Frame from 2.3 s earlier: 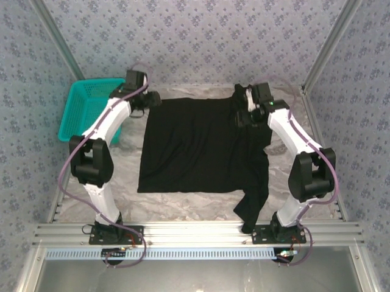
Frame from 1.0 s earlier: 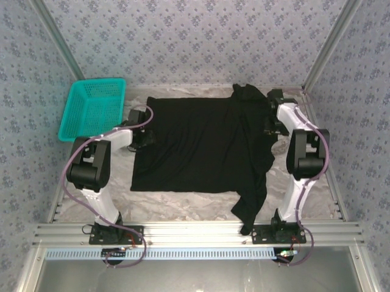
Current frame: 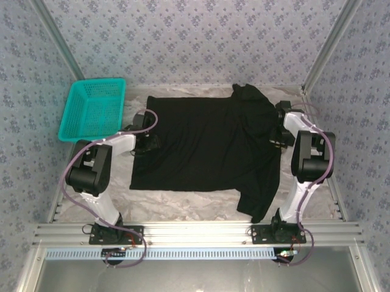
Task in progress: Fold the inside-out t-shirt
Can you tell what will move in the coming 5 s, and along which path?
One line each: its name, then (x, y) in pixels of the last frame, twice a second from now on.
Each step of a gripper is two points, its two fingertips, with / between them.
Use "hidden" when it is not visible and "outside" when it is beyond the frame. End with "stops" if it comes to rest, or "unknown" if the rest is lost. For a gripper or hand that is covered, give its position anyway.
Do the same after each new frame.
robot's left gripper: (146, 147)/(156, 144) (147, 146)/(157, 143) (151, 125)/(162, 121) (156, 117)/(166, 113) (148, 114)/(158, 109) (147, 115)/(158, 109) (138, 130)/(151, 124) (145, 141)/(156, 135) (140, 143)/(152, 137) (133, 143)/(145, 137) (139, 160)/(148, 156)
robot's right gripper: (280, 146)/(282, 147) (279, 136)/(290, 138) (250, 119)/(260, 122) (249, 109)/(258, 113) (248, 101)/(256, 105) (247, 104)/(258, 108) (251, 137)/(267, 140) (253, 152)/(266, 157) (261, 152)/(272, 157) (262, 153)/(274, 158) (254, 149)/(267, 154)

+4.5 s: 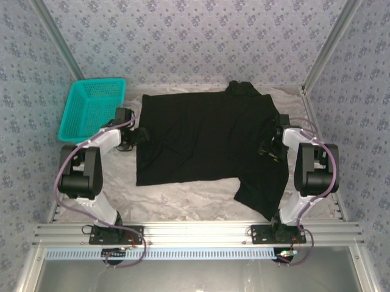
robot's left gripper: (133, 143)/(145, 138) (139, 159)/(148, 156) (143, 157)/(145, 156) (132, 160)/(134, 160) (132, 165)/(142, 161) (136, 175)/(147, 171) (137, 172)/(148, 168) (138, 171)/(150, 168) (138, 169)/(150, 166) (138, 167)/(150, 165) (138, 166)/(150, 163)
robot's right gripper: (263, 153)/(274, 158) (254, 149)/(267, 154) (254, 156)/(267, 160) (257, 160)/(270, 164) (262, 158)/(277, 162) (243, 193)/(258, 194) (252, 209)/(264, 209) (255, 208)/(259, 208) (251, 198)/(252, 198) (248, 199)/(254, 200) (248, 198)/(250, 198)

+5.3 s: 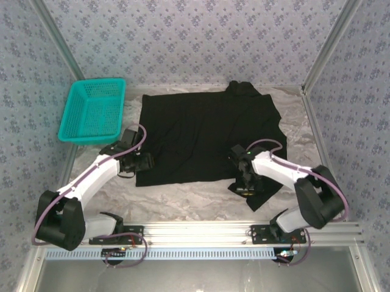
black t-shirt: (216, 139) (215, 139) (214, 140) (214, 139) (213, 134) (214, 126) (214, 123) (214, 122) (214, 122) (214, 124) (216, 136)
robot's left gripper: (137, 166)/(149, 163) (131, 179)/(144, 175) (135, 185)/(138, 183) (139, 184)/(139, 184) (131, 168)/(131, 168) (137, 134)/(137, 134) (142, 122)/(142, 122) (142, 125)/(143, 124) (135, 126)/(143, 121) (148, 141)/(157, 137) (145, 163)/(154, 159)
robot's right gripper: (248, 193)/(248, 193) (251, 188)/(251, 188) (253, 188)/(253, 188) (261, 191)/(261, 191) (276, 168)/(277, 169) (276, 123)/(277, 123) (266, 108)/(267, 108) (250, 104)/(256, 103) (259, 121)/(267, 122) (265, 136)/(272, 138) (272, 160)/(279, 162)

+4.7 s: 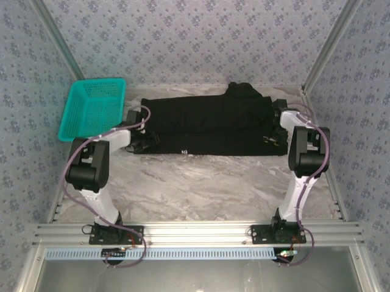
black t-shirt: (215, 125) (216, 144) stops
robot's left gripper: (147, 145)/(155, 142) (145, 166)/(154, 162) (146, 151)/(155, 147) (145, 153)/(155, 149) (145, 153)/(155, 150) (145, 154)/(155, 151) (145, 154)/(155, 151) (145, 154)/(155, 151) (145, 154)/(155, 151) (145, 154)/(155, 151) (141, 155)/(152, 152)
robot's right gripper: (268, 141)/(275, 144) (270, 158)/(279, 160) (254, 144)/(262, 148) (245, 126)/(247, 127) (255, 126)/(263, 128) (265, 126)/(270, 127) (265, 129)/(274, 132) (251, 141)/(258, 144) (245, 128)/(245, 128) (230, 127)/(238, 128) (257, 144)/(265, 147)

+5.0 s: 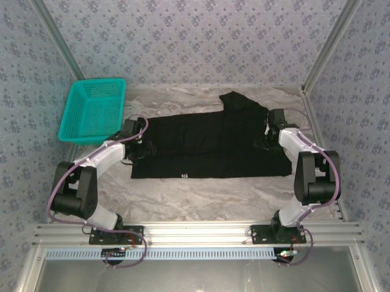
black t-shirt: (216, 142) (216, 142) (216, 143) (216, 144) (219, 161) stops
robot's left gripper: (141, 155)/(152, 152) (146, 151)/(155, 147) (139, 142)/(151, 135) (147, 166)/(158, 161) (142, 180)/(156, 175) (142, 140)/(155, 135) (144, 142)/(157, 137) stops
robot's right gripper: (257, 145)/(266, 147) (265, 152)/(273, 156) (266, 150)/(275, 153) (266, 160)/(275, 162) (273, 169)/(283, 171) (240, 116)/(252, 119) (239, 115)/(244, 116) (250, 108)/(252, 109) (231, 122)/(242, 121) (241, 116)/(244, 116) (256, 104)/(257, 104)

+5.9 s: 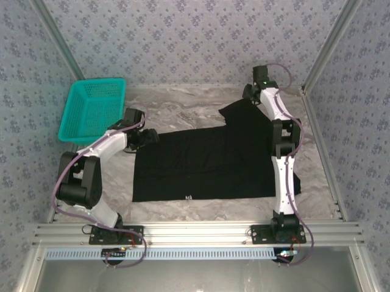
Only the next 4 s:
black t-shirt: (219, 160) (219, 160) (219, 160) (219, 160) (219, 160) (219, 160) (219, 152) (219, 143) (216, 153)
robot's left gripper: (142, 143)/(155, 139) (141, 143)/(154, 138) (142, 143)/(154, 138) (135, 135)/(149, 130) (137, 136)/(150, 133) (139, 136)/(144, 135) (144, 128)/(144, 128) (144, 119)/(144, 119) (141, 136)/(141, 136)
robot's right gripper: (248, 94)/(257, 96) (246, 99)/(254, 103) (246, 101)/(248, 101) (248, 101)/(248, 101) (247, 101)/(247, 101) (247, 101)/(247, 101) (253, 92)/(253, 92) (253, 80)/(253, 80) (262, 125)/(262, 125)

